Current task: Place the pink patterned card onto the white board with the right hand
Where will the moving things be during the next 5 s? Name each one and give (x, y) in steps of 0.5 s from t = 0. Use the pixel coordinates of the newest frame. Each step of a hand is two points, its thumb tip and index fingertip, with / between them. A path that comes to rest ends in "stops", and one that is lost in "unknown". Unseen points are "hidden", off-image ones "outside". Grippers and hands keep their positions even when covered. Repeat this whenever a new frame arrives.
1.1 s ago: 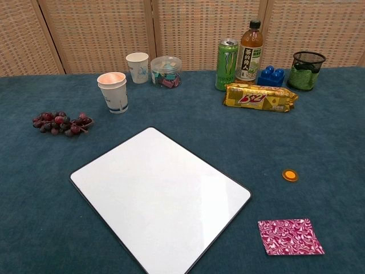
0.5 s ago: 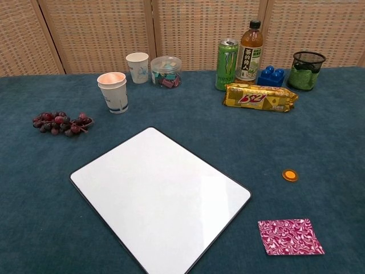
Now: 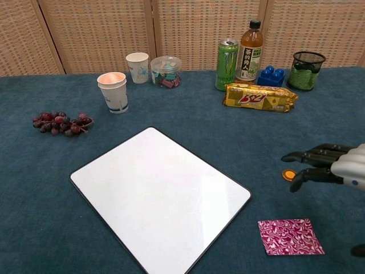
pink patterned card: (290, 237) (290, 237) (290, 237) (289, 236) (282, 233) (272, 215) (231, 195) (185, 186) stops
right robot hand: (352, 251)/(293, 190) (330, 266)/(279, 209) (308, 260)/(273, 214) (303, 257)/(273, 216) (297, 251)/(271, 216) (283, 229)/(262, 200) (246, 208)/(226, 177) (206, 198)/(186, 161) (265, 163)/(242, 133) (301, 166)/(289, 150) (295, 180)/(285, 165)

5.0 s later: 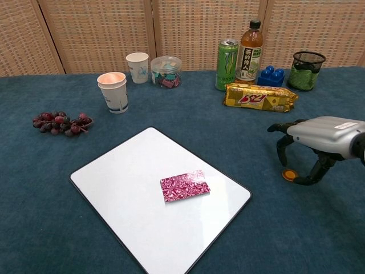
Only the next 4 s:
round orange magnet: (290, 175) (290, 175) (291, 176) (275, 172) (250, 164) (208, 176) (198, 180) (200, 188) (200, 188)
right robot hand: (295, 180)/(285, 165) (296, 182)/(286, 168) (291, 185)/(284, 171) (276, 180)/(269, 167) (251, 173)/(244, 160) (215, 184)/(202, 171) (208, 187)/(194, 175) (198, 183)/(182, 137) (277, 124)/(253, 64)

